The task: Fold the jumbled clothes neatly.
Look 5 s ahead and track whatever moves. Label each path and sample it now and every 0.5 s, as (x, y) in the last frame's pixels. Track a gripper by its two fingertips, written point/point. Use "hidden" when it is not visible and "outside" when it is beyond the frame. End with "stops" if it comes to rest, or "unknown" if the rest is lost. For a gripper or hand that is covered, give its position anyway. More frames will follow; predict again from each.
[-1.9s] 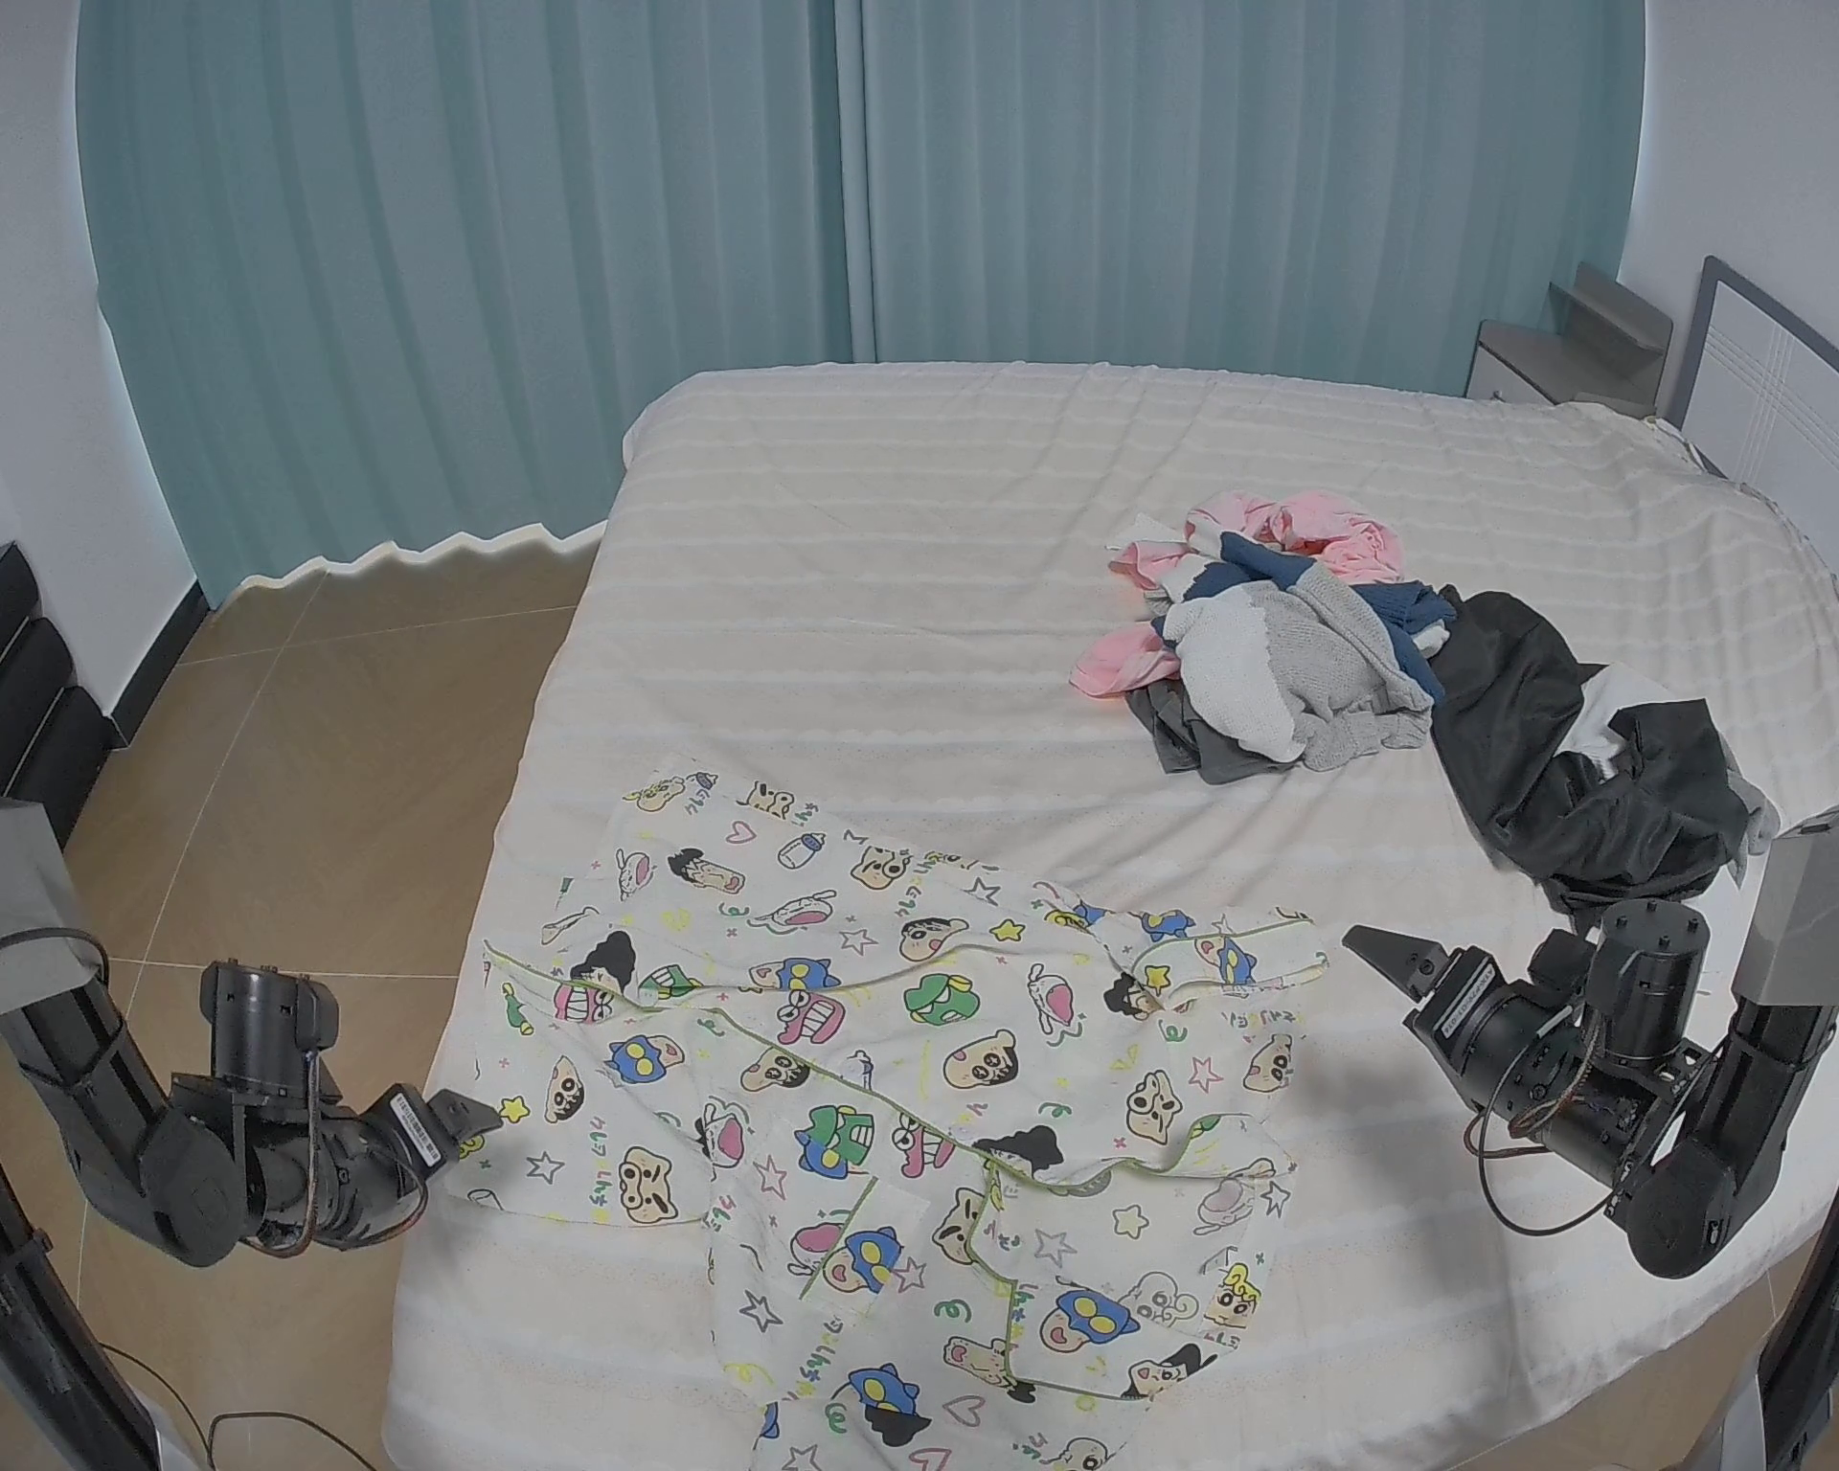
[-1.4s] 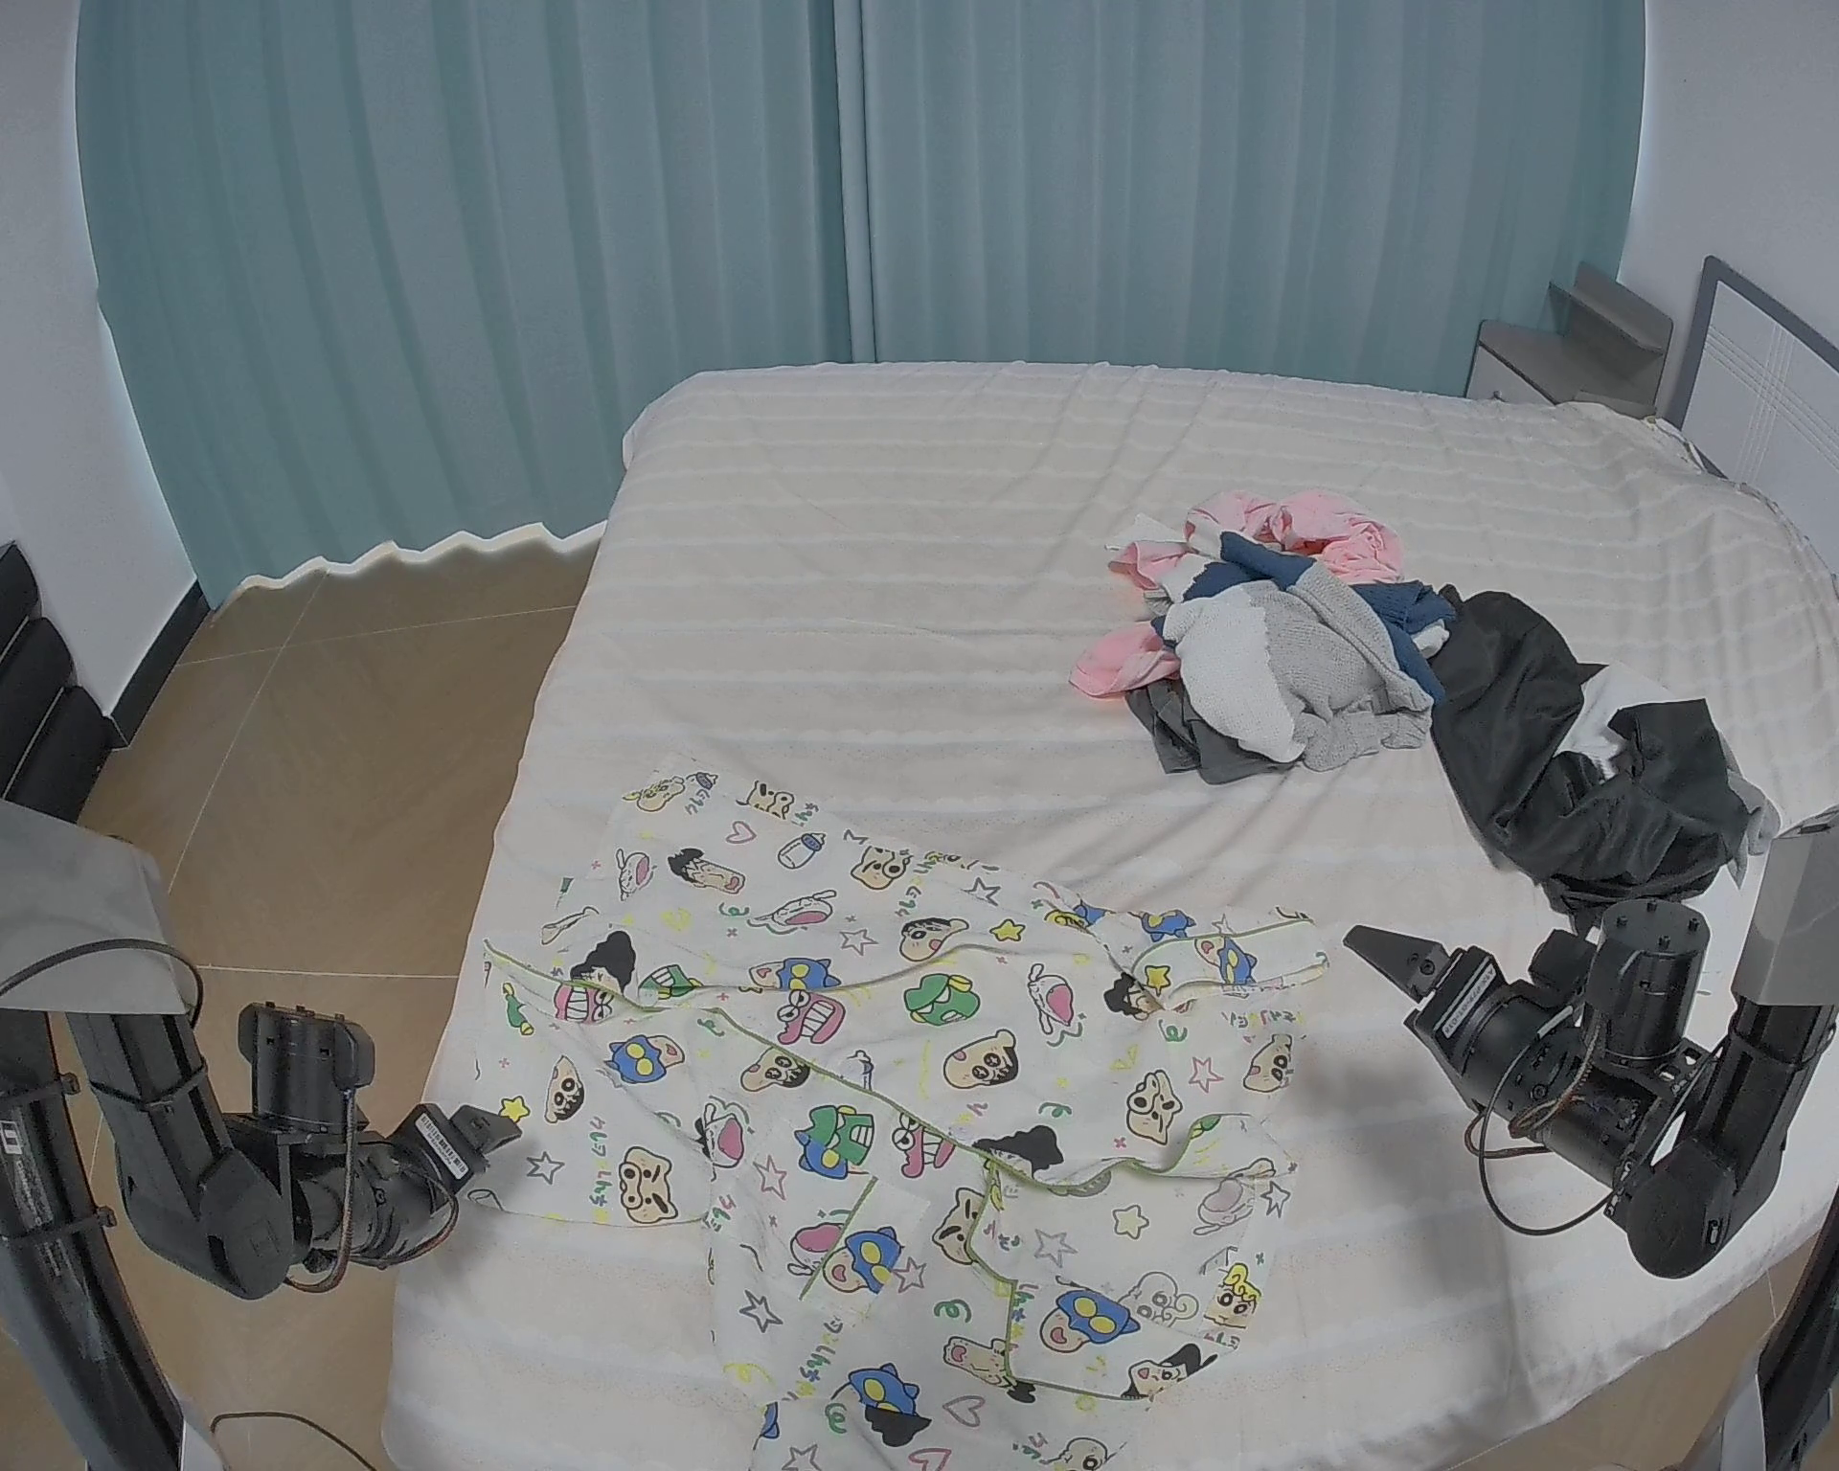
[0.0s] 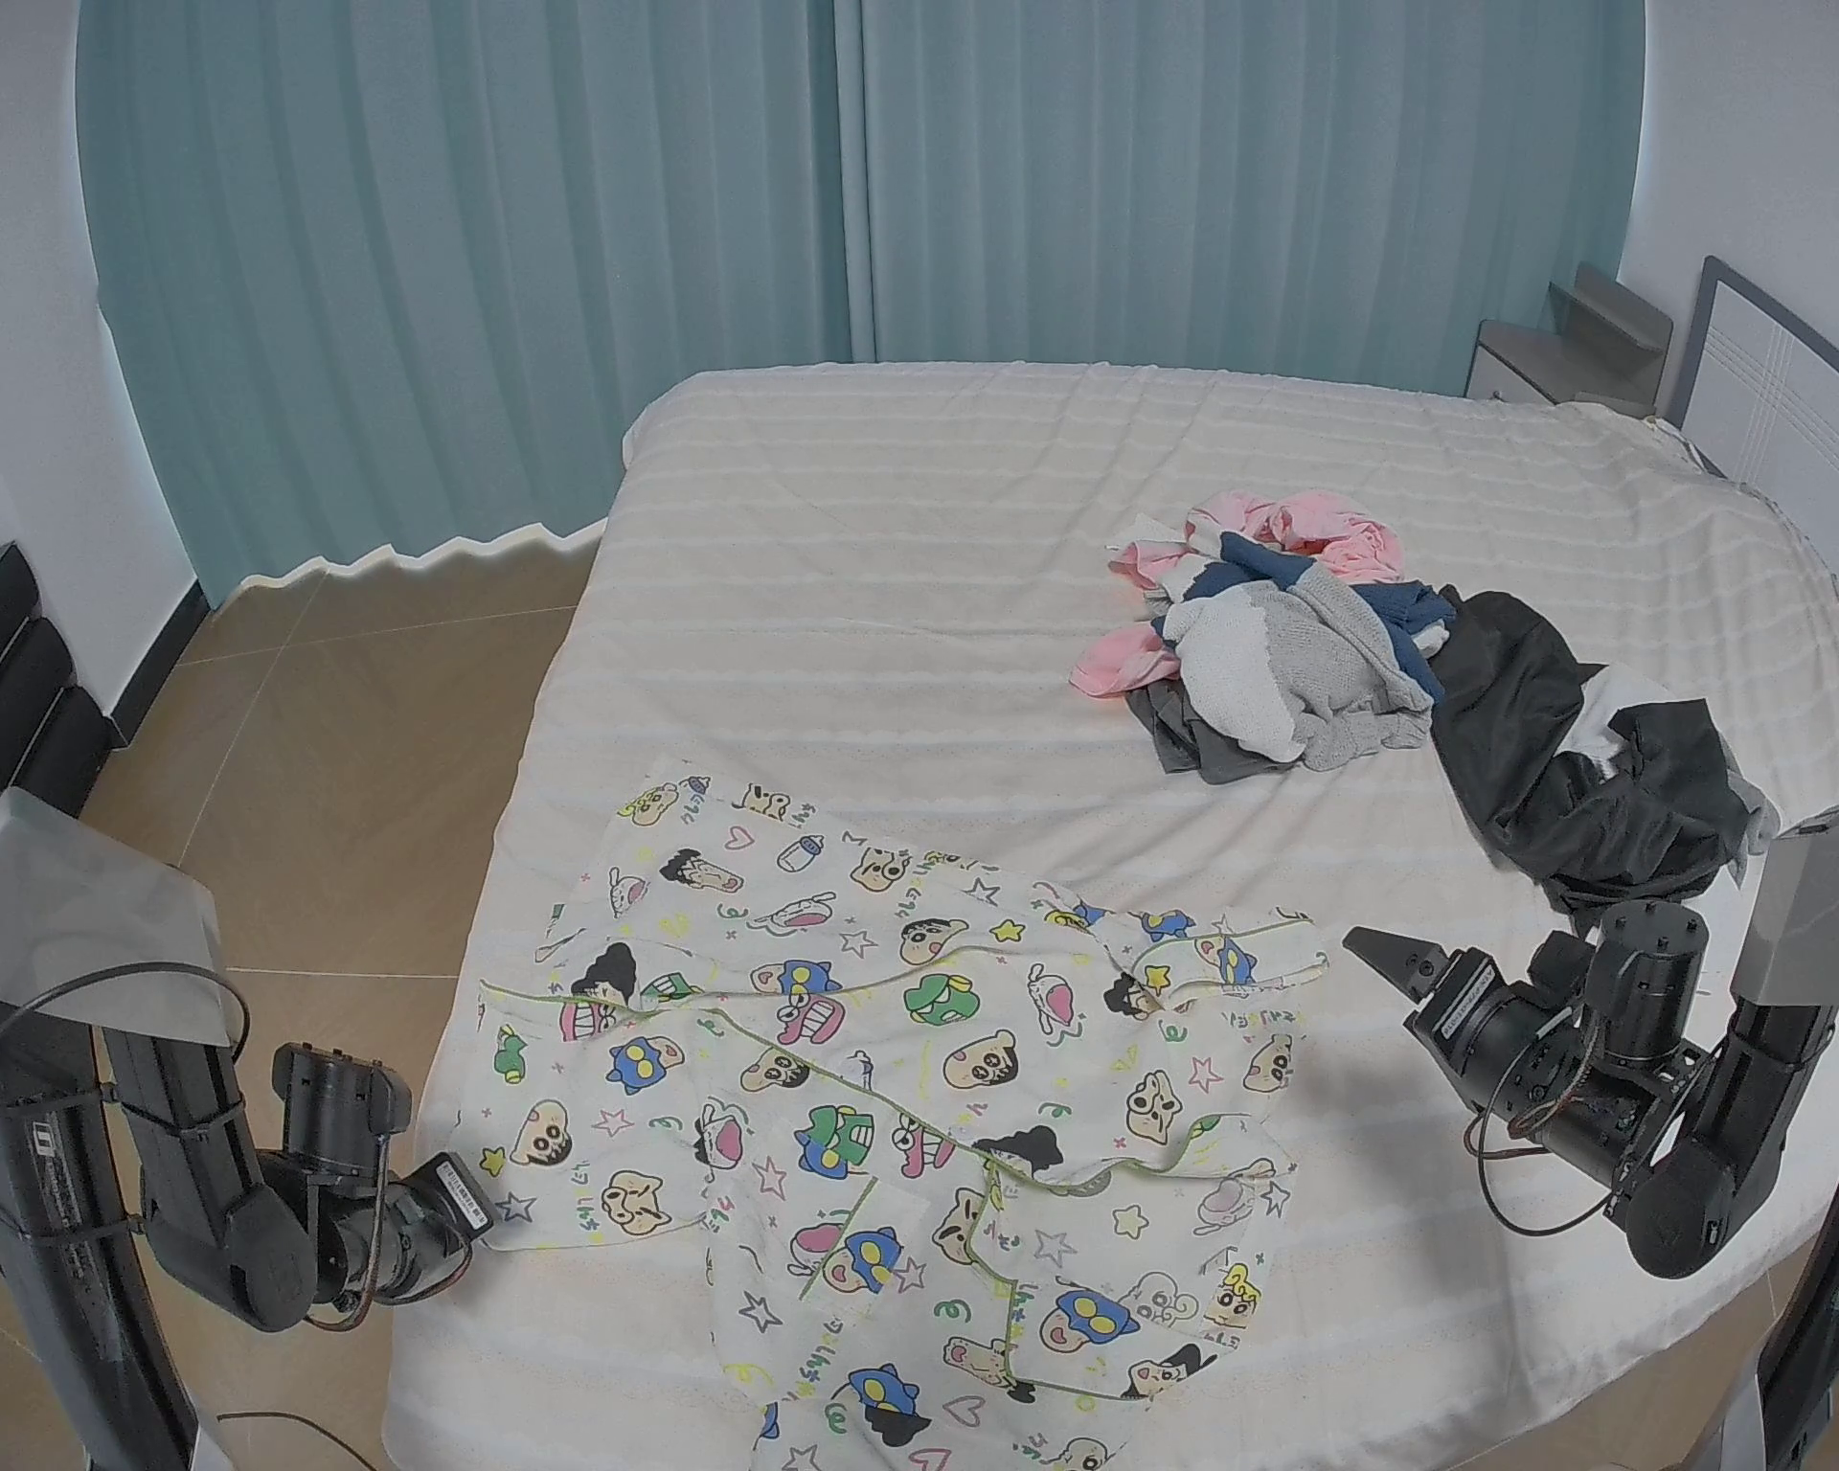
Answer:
robot's left gripper: (464, 1216)/(468, 1213) (431, 1320)/(436, 1319) (444, 1331)/(449, 1329) (466, 1328)/(471, 1326) stops
robot's right gripper: (1355, 925)/(1410, 1006) (1353, 934)/(1410, 1014) (1326, 947)/(1394, 1015) (1300, 890)/(1375, 961) (1254, 884)/(1331, 951) (1277, 929)/(1283, 934) (1276, 827)/(1279, 830) (1276, 723)/(1279, 726) (1272, 723)/(1275, 726) (1252, 689)/(1324, 755) (1250, 825)/(1332, 890)

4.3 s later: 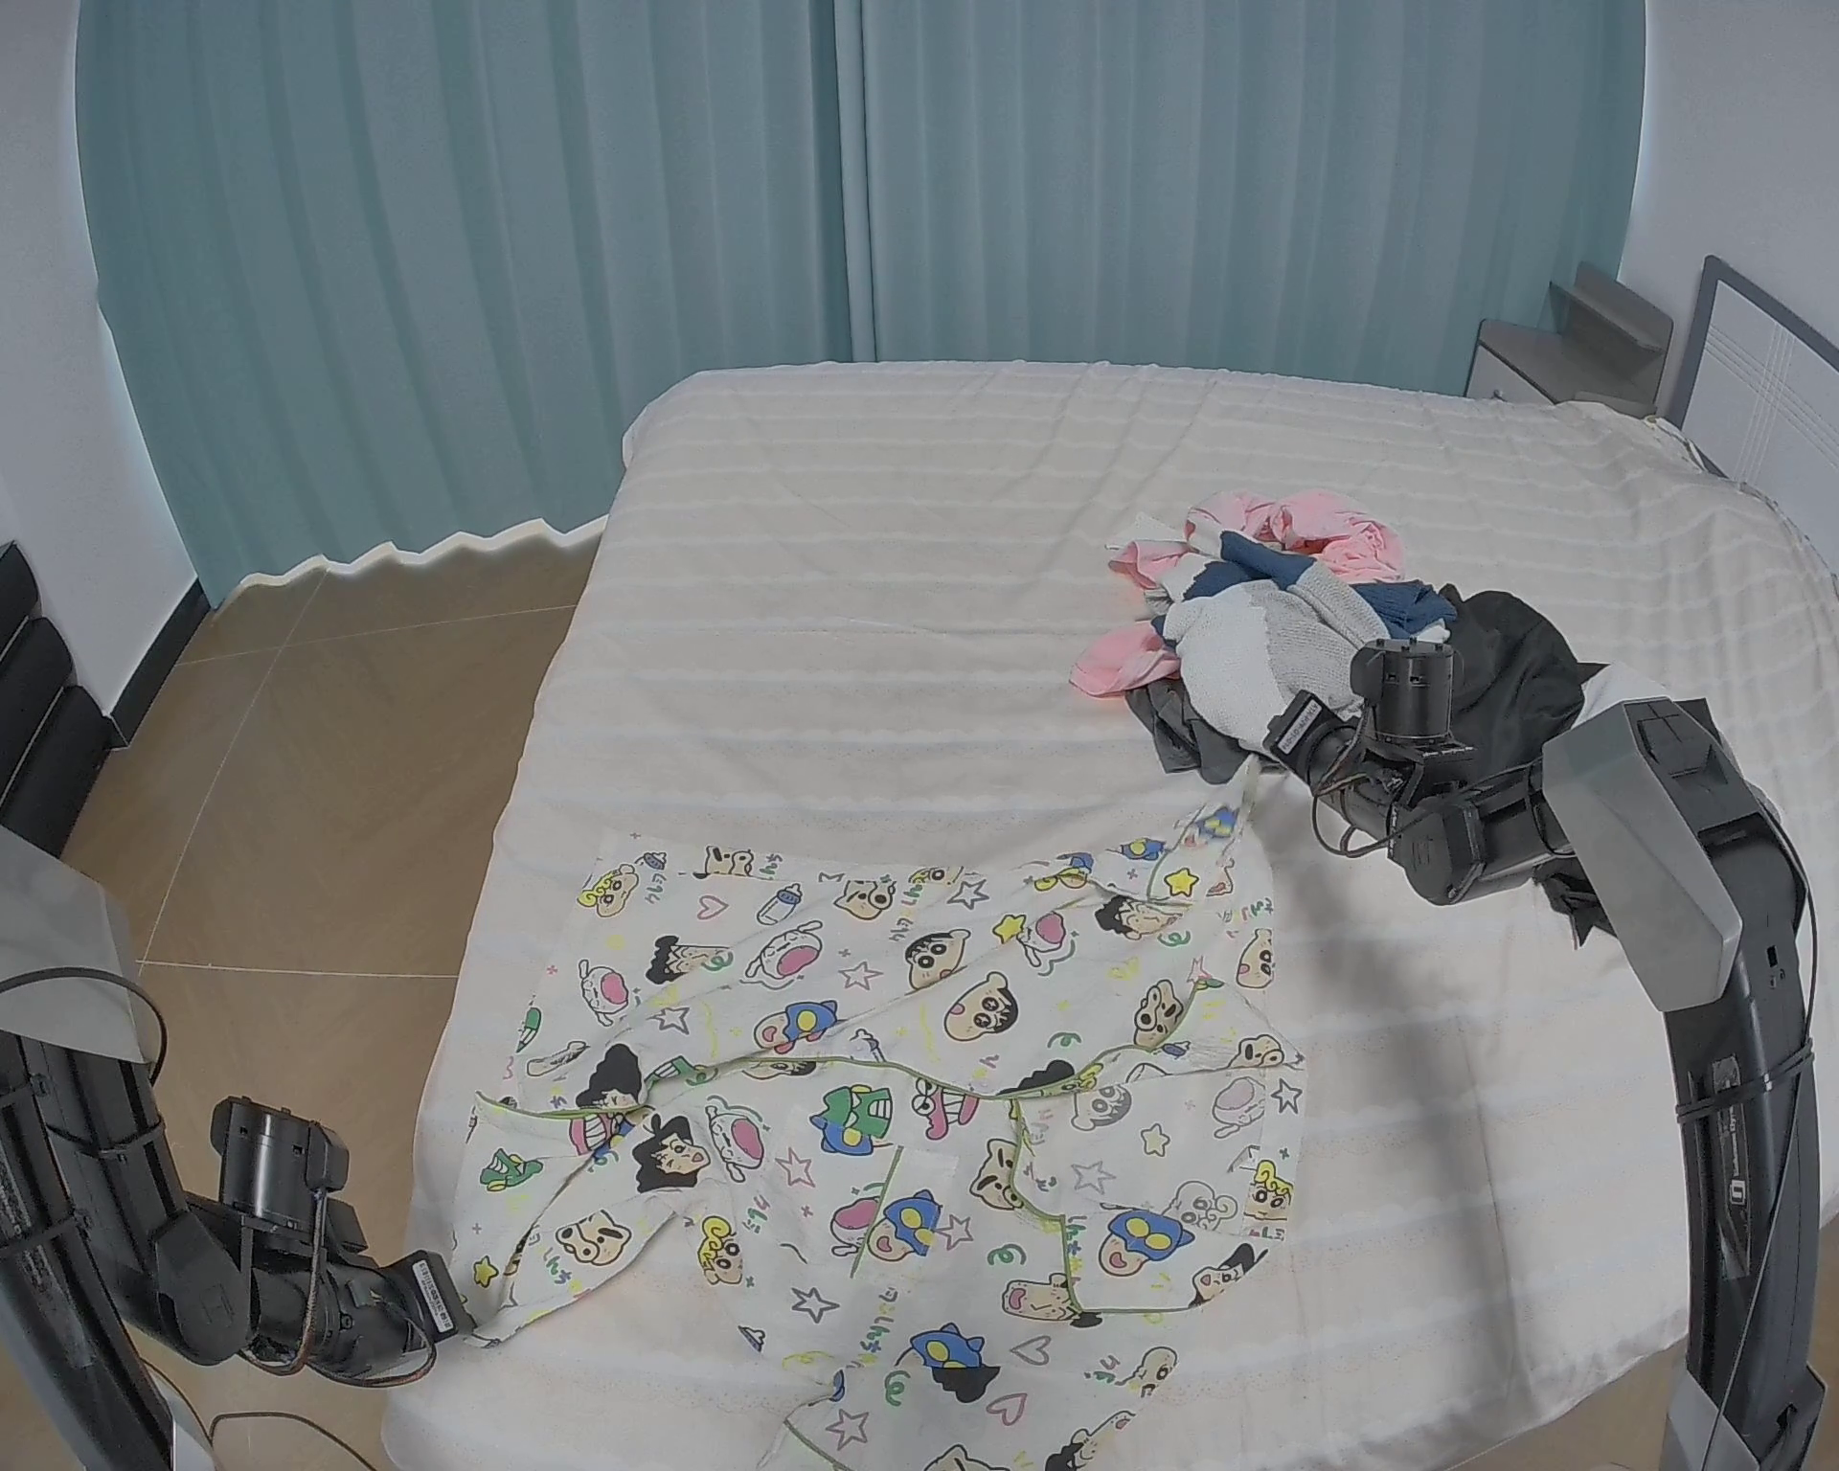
robot's left gripper: (466, 1328)/(470, 1326) (466, 1328)/(470, 1326) (466, 1329)/(471, 1326) (467, 1329)/(471, 1327) (467, 1329)/(471, 1327) (467, 1329)/(471, 1327) (467, 1330)/(471, 1328) (471, 1339)/(475, 1337) (469, 1368)/(473, 1367) stops
robot's right gripper: (1274, 712)/(1298, 734) (1256, 746)/(1334, 815) (1234, 980)/(1325, 1033) (1220, 1174)/(1317, 1190) (1206, 1171)/(1304, 1184) (1231, 1150)/(1260, 1154) (1297, 1088)/(1301, 1089) (1382, 1040)/(1386, 1041) (1425, 1014)/(1429, 1016) (1455, 985)/(1458, 987) (1458, 983)/(1465, 987)

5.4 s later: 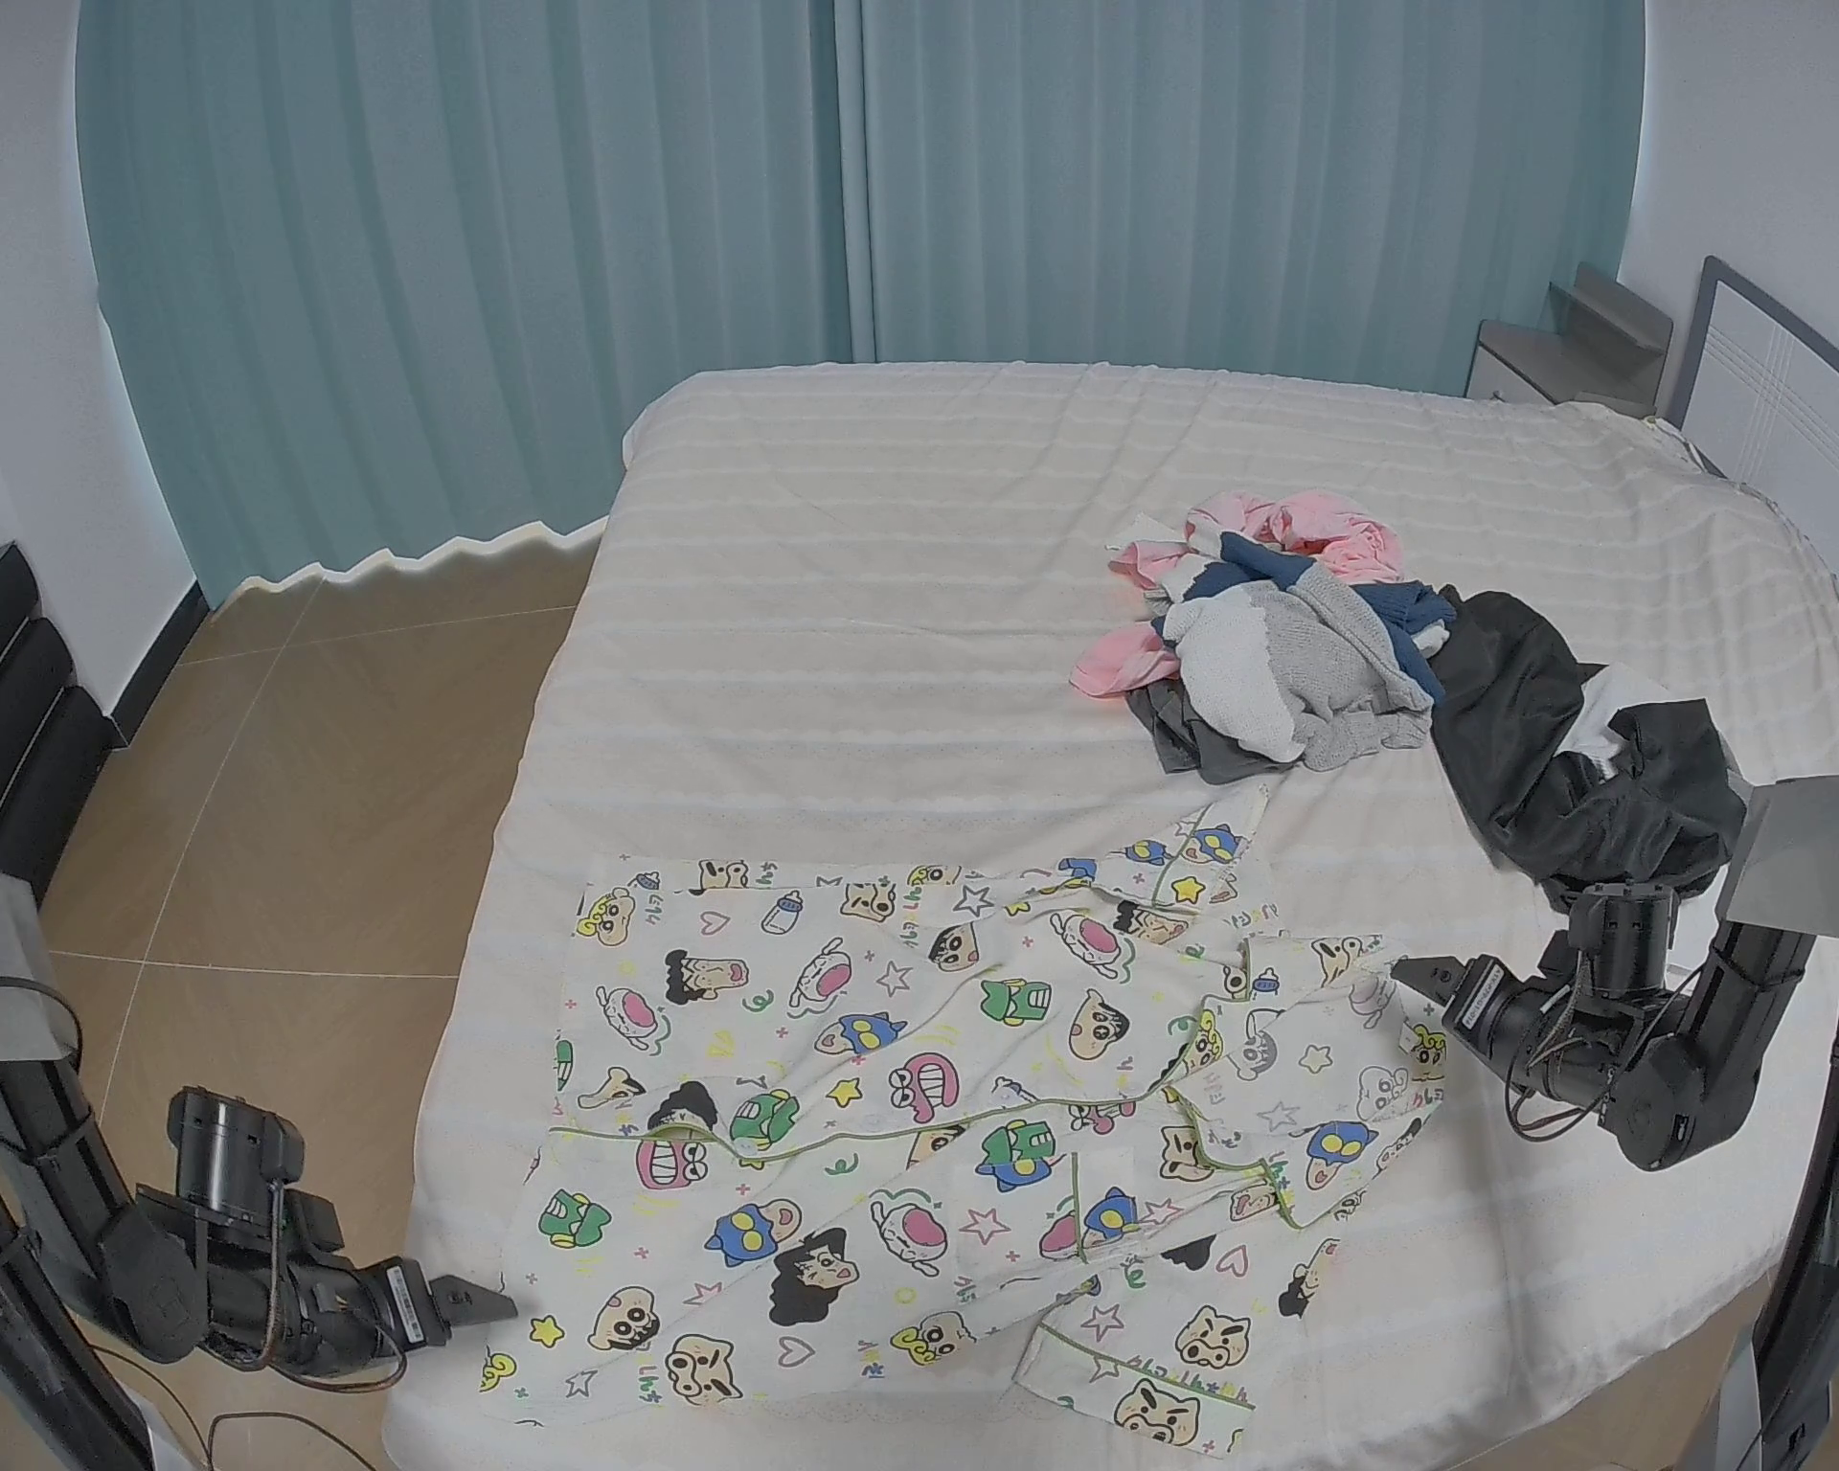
robot's left gripper: (405, 1348)/(508, 1312) (368, 1061)/(460, 994) (497, 949)/(584, 893) (554, 966)/(635, 918) (604, 948)/(621, 938) (555, 889)/(558, 887) (507, 824)/(511, 822) (504, 902)/(560, 853) (559, 943)/(629, 887) (602, 939)/(619, 926) (563, 887)/(567, 884)
robot's right gripper: (1398, 957)/(1469, 1022) (1393, 927)/(1450, 1006) (1383, 933)/(1439, 1014) stops

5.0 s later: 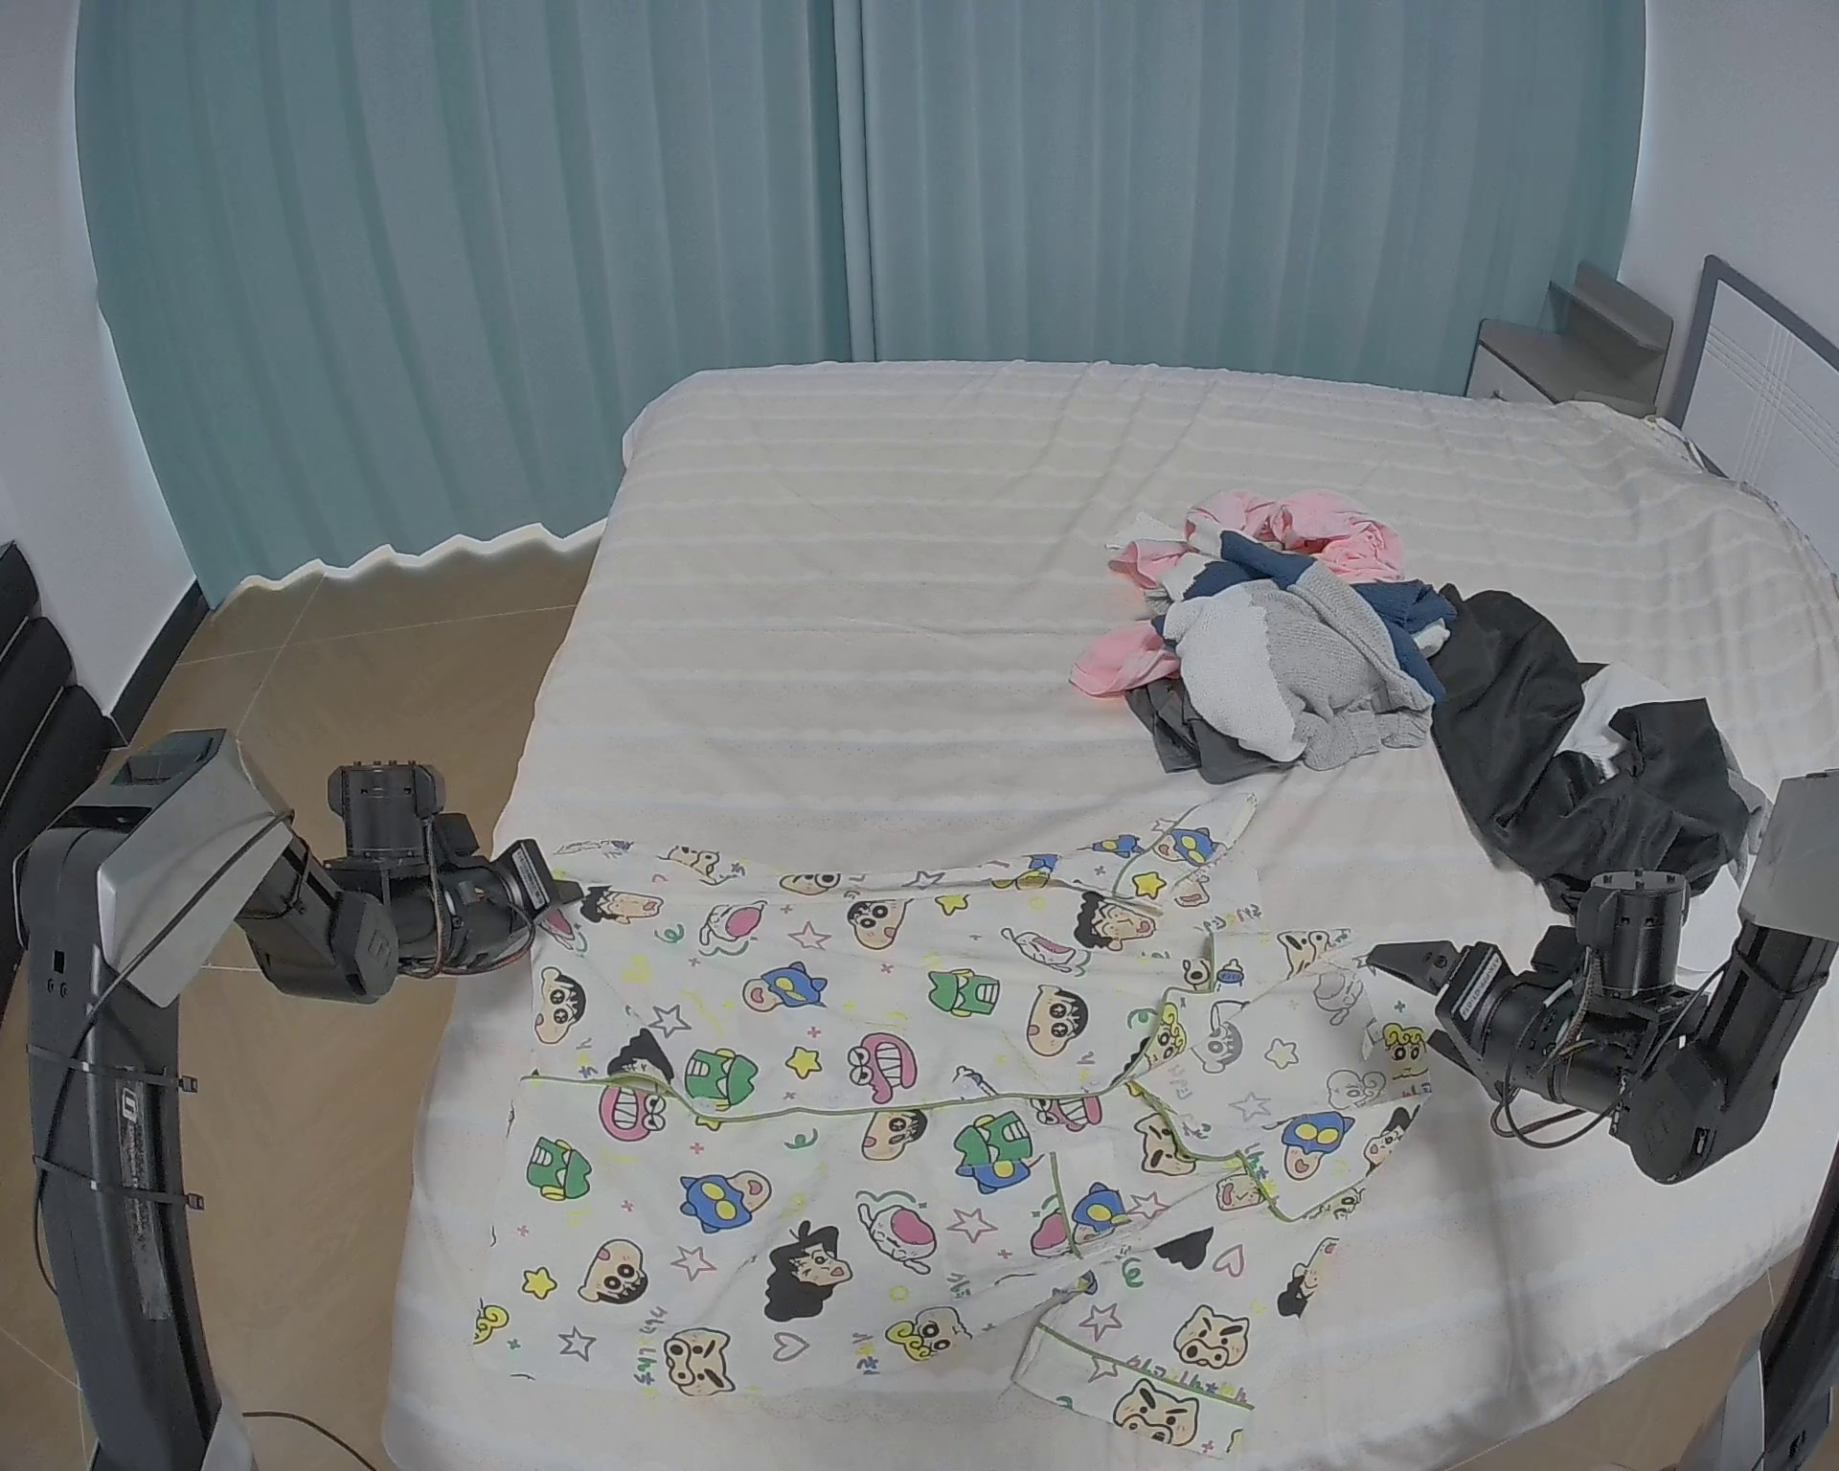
white cartoon-print pajama shirt: (922, 1112) (905, 1095) (897, 1083) (897, 1083) (896, 1067) (895, 1027) (894, 987) stops
robot's left gripper: (563, 887)/(567, 884) (538, 840)/(541, 837) (500, 822)/(529, 798) (463, 902)/(534, 832) (426, 1104)/(498, 1031) (437, 1212)/(498, 1137) (427, 1207)/(484, 1134) (429, 1223)/(486, 1150) stops
robot's right gripper: (1374, 943)/(1431, 1023) (1373, 946)/(1430, 1025) (1372, 944)/(1430, 1024) (1372, 943)/(1430, 1022) (1308, 992)/(1383, 1058) (1181, 1194)/(1286, 1220) (1167, 1232)/(1274, 1253) (1130, 1239)/(1239, 1254) (1123, 1240)/(1233, 1254) (1119, 1235)/(1201, 1245) (1196, 1262)/(1201, 1263)

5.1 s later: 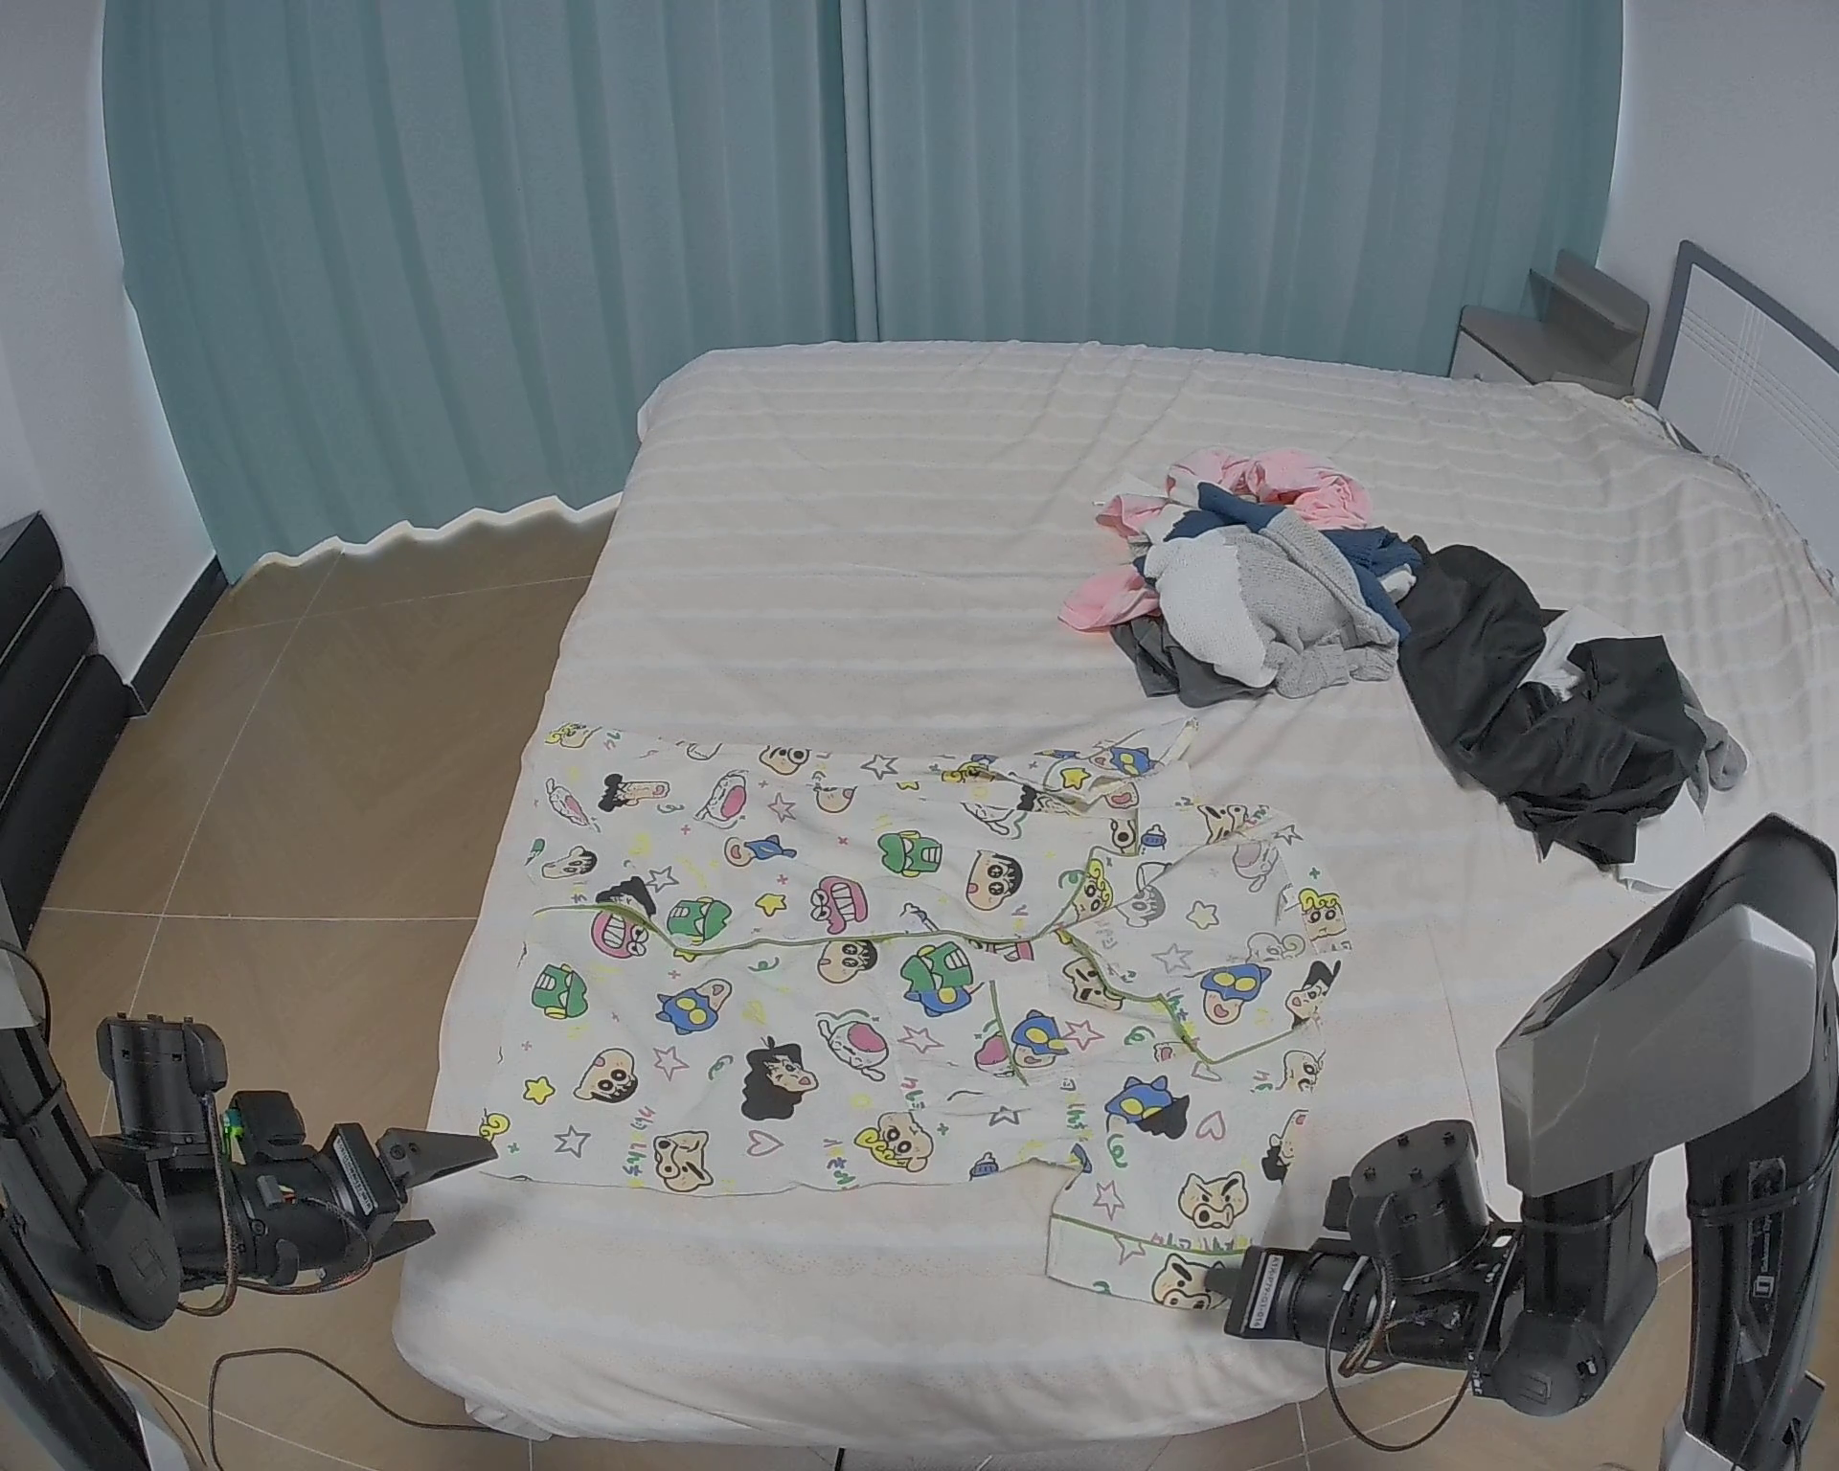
white cartoon-print pajama shirt: (899, 974) (908, 980) (914, 988) (919, 994) (922, 997) (922, 997) (922, 997) (921, 998) (918, 1007) stops
robot's left gripper: (426, 1223)/(482, 1149) (427, 1230)/(486, 1157) (432, 1238)/(490, 1166) (432, 1242)/(492, 1170) (444, 1240)/(513, 1177) (464, 1181)/(543, 1116) (481, 1155)/(564, 1092) (517, 1145)/(521, 1142) (494, 1200)/(499, 1197) (480, 1244)/(484, 1242) (477, 1248)/(482, 1246)
robot's right gripper: (1209, 1264)/(1214, 1264) (1261, 1272)/(1266, 1272) (1293, 1312)/(1298, 1312) (1311, 1333)/(1317, 1333) (1318, 1338)/(1323, 1338) (1306, 1309)/(1312, 1309) (1306, 1303)/(1311, 1303) (1306, 1303)/(1311, 1303) (1314, 1319)/(1319, 1319) (1316, 1351)/(1322, 1350) (1312, 1355)/(1324, 1354)

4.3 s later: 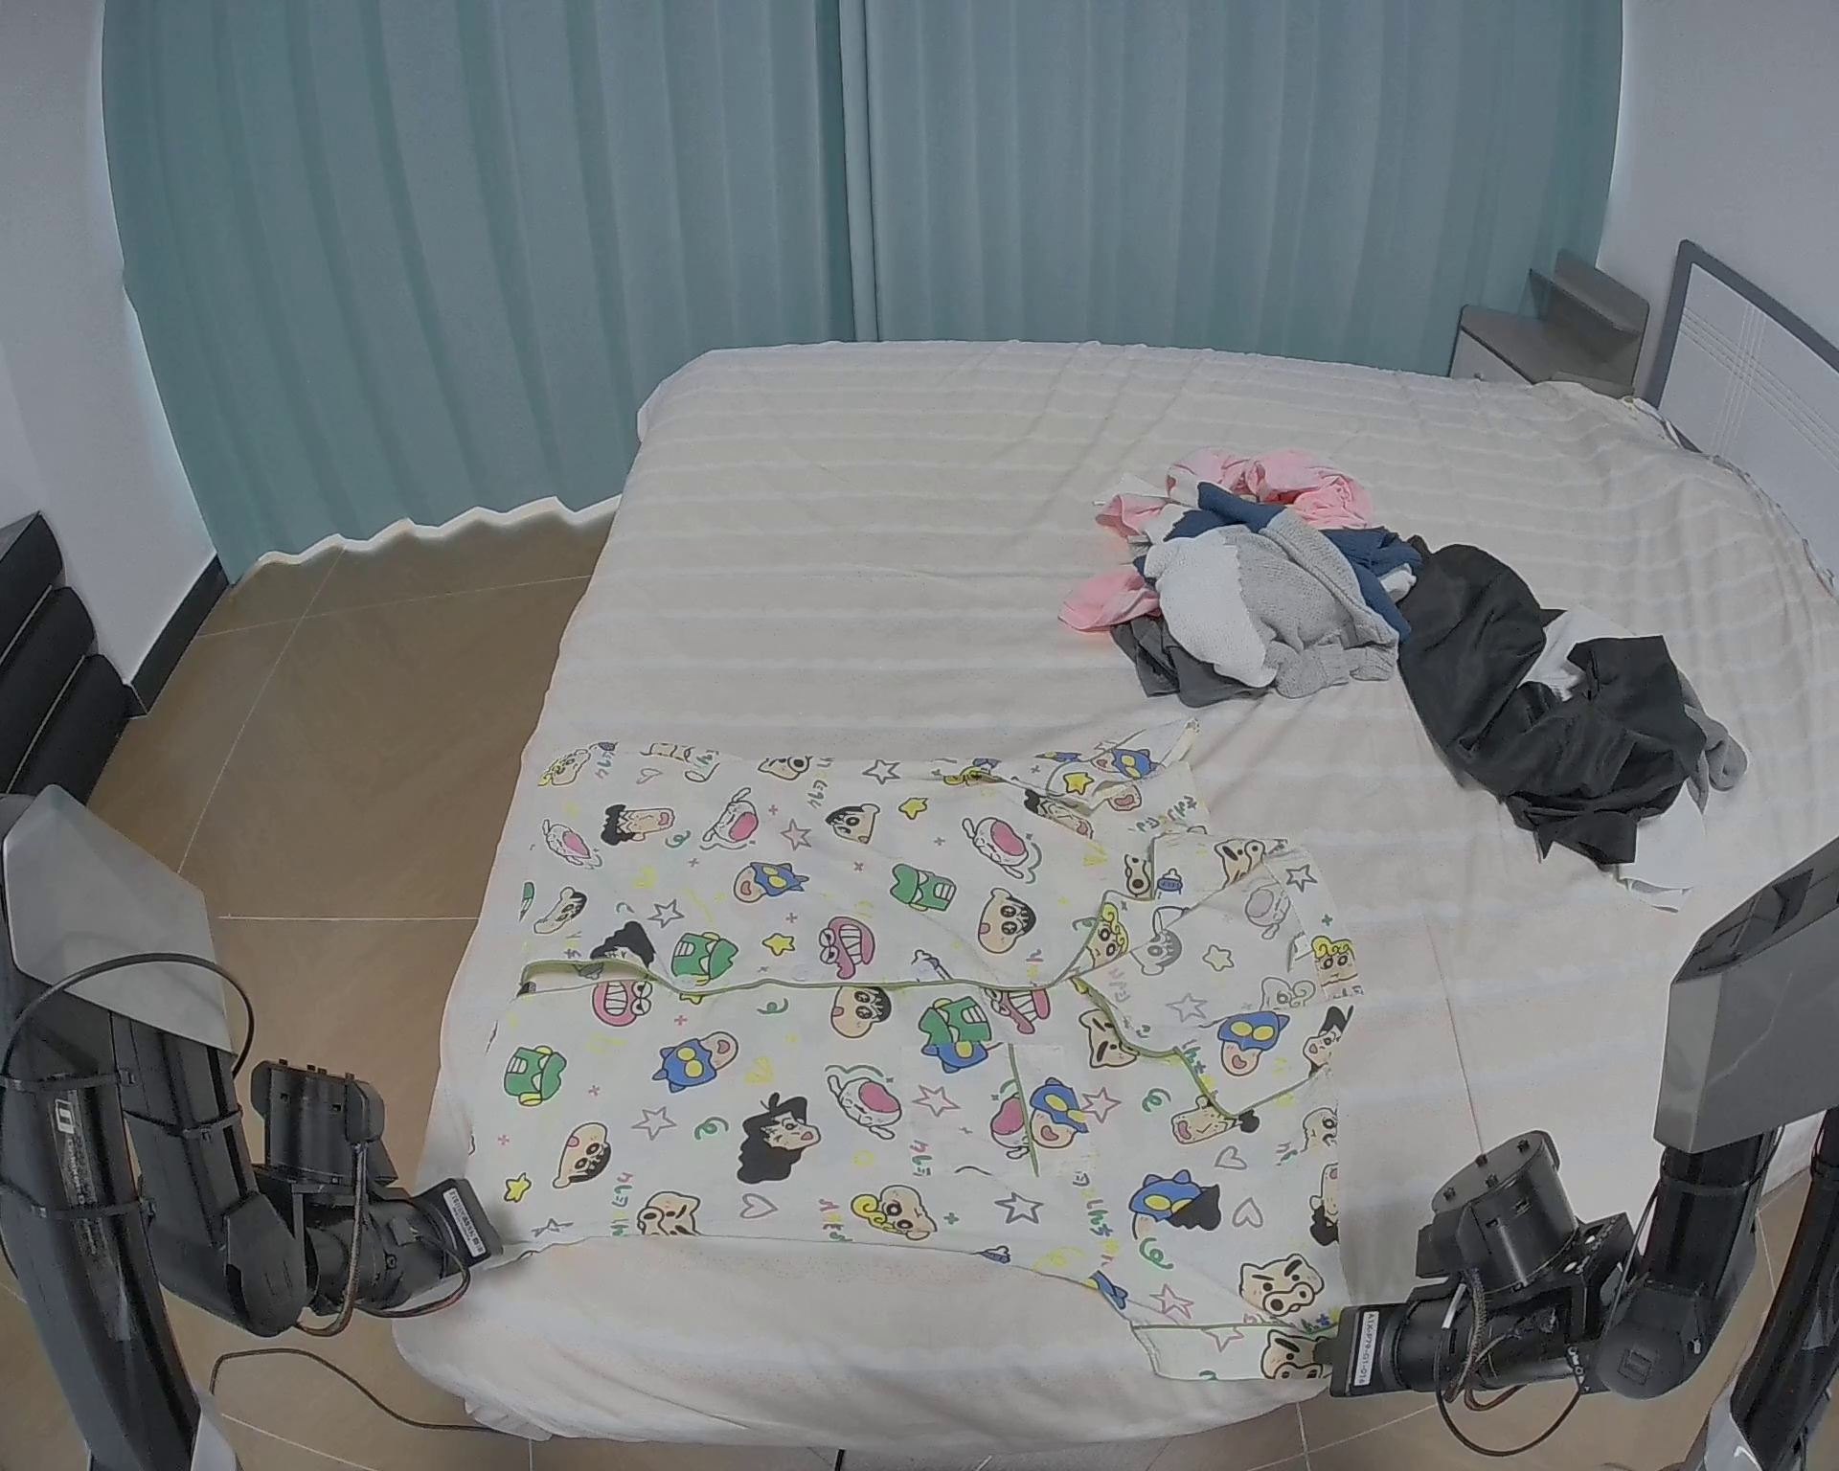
white cartoon-print pajama shirt: (917, 1017) (917, 1017) (917, 1017) (916, 1029) (914, 1088) (912, 1148) (911, 1186) (912, 1187) (915, 1181) (917, 1178) (917, 1138)
robot's left gripper: (482, 1237)/(487, 1235) (478, 1247)/(482, 1245) (445, 1261)/(516, 1224) (397, 1176)/(477, 1108) (376, 1100)/(440, 1015) (383, 1114)/(444, 1028) (387, 1127)/(443, 1035) (391, 1137)/(448, 1046) stops
robot's right gripper: (1321, 1342)/(1326, 1342) (1315, 1353)/(1321, 1352) (1257, 1353)/(1374, 1347) (1271, 1262)/(1388, 1273) (1255, 1025)/(1359, 1073) (1155, 842)/(1253, 935) (1070, 858)/(1157, 960) (1039, 839)/(1117, 940) (1012, 680)/(1077, 787) (1047, 602)/(1113, 714) (1118, 823)/(1213, 918)

